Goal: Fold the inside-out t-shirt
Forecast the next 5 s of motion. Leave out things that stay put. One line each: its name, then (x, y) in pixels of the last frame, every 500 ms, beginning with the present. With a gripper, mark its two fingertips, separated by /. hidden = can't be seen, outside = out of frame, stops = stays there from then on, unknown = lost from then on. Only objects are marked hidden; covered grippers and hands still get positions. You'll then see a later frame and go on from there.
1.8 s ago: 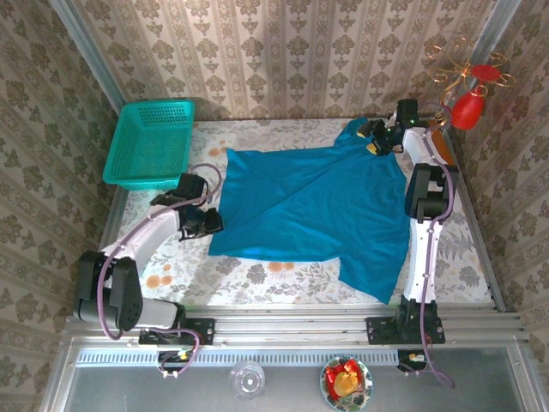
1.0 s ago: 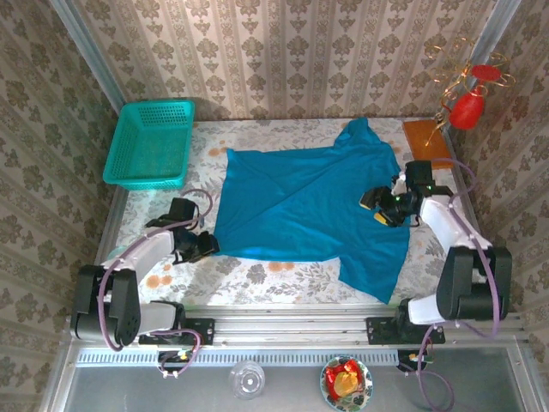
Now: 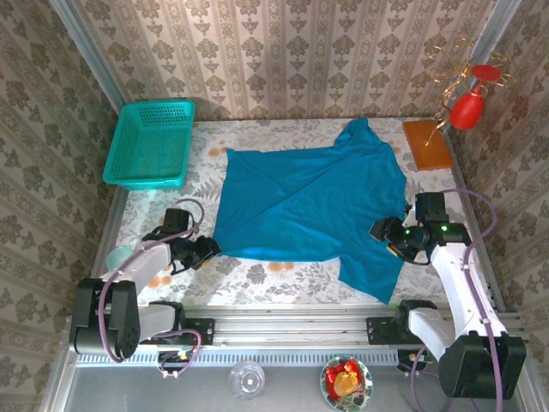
teal t-shirt: (323, 207) (323, 207) (323, 207) (323, 207) (322, 207) (322, 207) (322, 207) (322, 206) (322, 201) (322, 197) (321, 196)
robot's left gripper: (210, 258)/(218, 252) (214, 248)/(217, 246) (216, 246)/(216, 246) (214, 245)/(214, 245) (208, 241)/(208, 241) (208, 241)/(208, 241) (207, 239)/(207, 239) (216, 250)/(216, 250) (219, 234)/(219, 234) (219, 222)/(219, 222) (220, 224)/(220, 224)
robot's right gripper: (373, 233)/(387, 246) (380, 244)/(395, 258) (390, 278)/(398, 289) (386, 284)/(392, 294) (384, 286)/(389, 298) (382, 295)/(384, 300) (398, 272)/(398, 272) (417, 259)/(418, 260) (405, 228)/(406, 228) (402, 207)/(402, 207) (389, 193)/(389, 194)

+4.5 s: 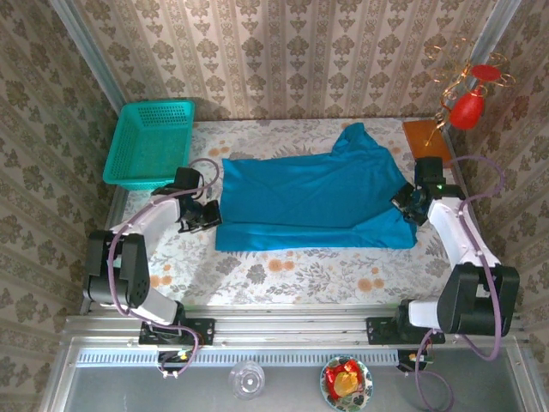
robot's left gripper: (219, 222)/(219, 222) (220, 224)/(220, 224) (219, 221)/(219, 221) (215, 219)/(221, 217) (235, 228)/(236, 227) (231, 240)/(232, 239) (219, 252)/(220, 251) (224, 236)/(225, 235) (228, 236)/(229, 236) (227, 232)/(228, 232) (226, 231)/(227, 230)
robot's right gripper: (402, 207)/(402, 207) (389, 193)/(389, 193) (382, 193)/(383, 193) (379, 186)/(384, 190) (374, 193)/(390, 205) (382, 211)/(399, 230) (386, 226)/(402, 244) (362, 232)/(373, 244) (359, 231)/(367, 240) (349, 197)/(357, 205) (359, 218)/(368, 223)

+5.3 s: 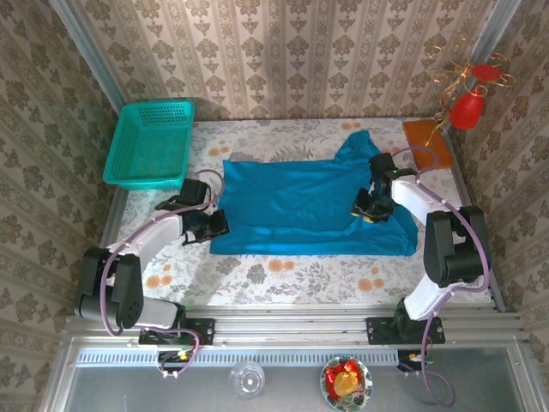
robot's left gripper: (226, 231)/(227, 230) (224, 233)/(225, 232) (222, 235)/(223, 234) (222, 242)/(223, 241) (220, 250)/(221, 250) (215, 259)/(216, 258) (222, 228)/(224, 228) (230, 228)/(231, 227) stops
robot's right gripper: (356, 214)/(364, 218) (356, 211)/(356, 211) (347, 206)/(347, 207) (335, 203)/(341, 205) (365, 204)/(378, 213) (390, 225)/(403, 238) (354, 208)/(367, 215) (349, 218)/(356, 220) (358, 214)/(359, 214) (337, 221)/(344, 219) (330, 241)/(334, 234)

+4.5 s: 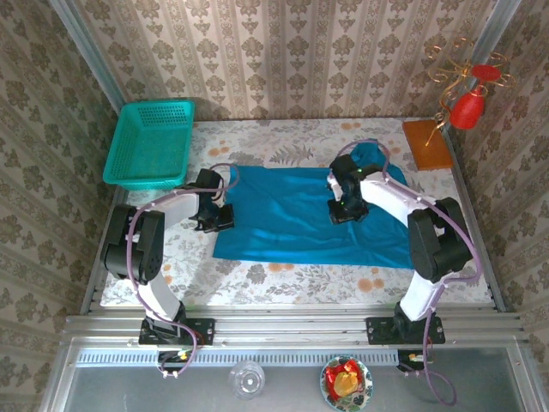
teal t-shirt: (325, 213) (325, 213) (325, 213) (325, 213) (325, 213) (325, 213) (325, 213) (318, 219) (310, 227) stops
robot's left gripper: (229, 226)/(231, 226) (231, 226)/(233, 226) (229, 247)/(230, 246) (228, 247)/(230, 246) (224, 250)/(226, 249) (226, 235)/(228, 235) (236, 227)/(237, 227) (226, 237)/(227, 236) (214, 245)/(216, 244) (213, 245)/(214, 245) (210, 242)/(212, 240)
robot's right gripper: (338, 221)/(344, 219) (330, 241)/(334, 234) (328, 243)/(329, 242) (328, 239)/(328, 238) (328, 236)/(329, 233) (341, 210)/(347, 208) (347, 228)/(354, 231) (348, 234)/(359, 242) (341, 241)/(354, 248) (360, 224)/(373, 232) (367, 216)/(379, 226)

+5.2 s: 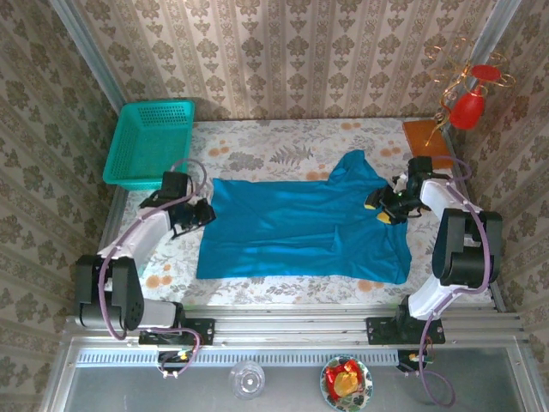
teal t-shirt: (310, 225) (310, 225) (310, 225) (310, 225) (310, 225) (309, 225) (309, 225) (309, 224) (309, 221) (309, 212) (307, 214)
robot's left gripper: (210, 218)/(213, 217) (210, 183)/(215, 181) (213, 182)/(219, 181) (210, 186)/(216, 185) (210, 184)/(215, 183) (213, 183)/(214, 183) (214, 183)/(214, 183) (214, 183)/(214, 183) (215, 178)/(215, 178) (214, 161)/(214, 161) (210, 175)/(210, 175)
robot's right gripper: (367, 206)/(378, 216) (362, 186)/(372, 195) (361, 184)/(372, 192) (360, 182)/(370, 191) (359, 176)/(369, 184) (360, 163)/(371, 169) (359, 151)/(368, 152) (360, 153)/(365, 153) (368, 147)/(368, 147) (381, 128)/(381, 128) (391, 163)/(392, 163)

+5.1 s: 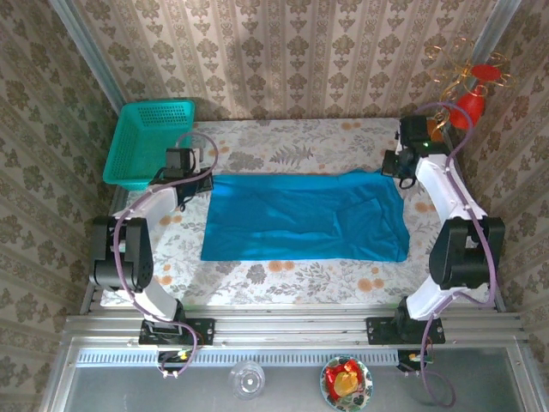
teal t-shirt: (306, 216) (306, 223) (307, 224) (308, 226) (308, 228) (309, 229) (309, 230) (310, 232) (311, 233) (310, 232) (310, 227)
robot's left gripper: (209, 178)/(209, 178) (206, 193)/(207, 193) (201, 207)/(207, 204) (213, 203)/(219, 201) (214, 209)/(221, 207) (214, 211)/(221, 209) (230, 202)/(235, 201) (227, 205)/(232, 203) (227, 202)/(231, 201) (225, 196)/(229, 194) (214, 185)/(218, 183)
robot's right gripper: (394, 169)/(394, 169) (400, 201)/(400, 201) (398, 210)/(408, 214) (323, 196)/(332, 197) (321, 220)/(331, 221) (323, 236)/(333, 236) (299, 215)/(305, 216) (295, 237)/(301, 238) (297, 220)/(306, 221) (327, 199)/(335, 204) (336, 187)/(344, 192)

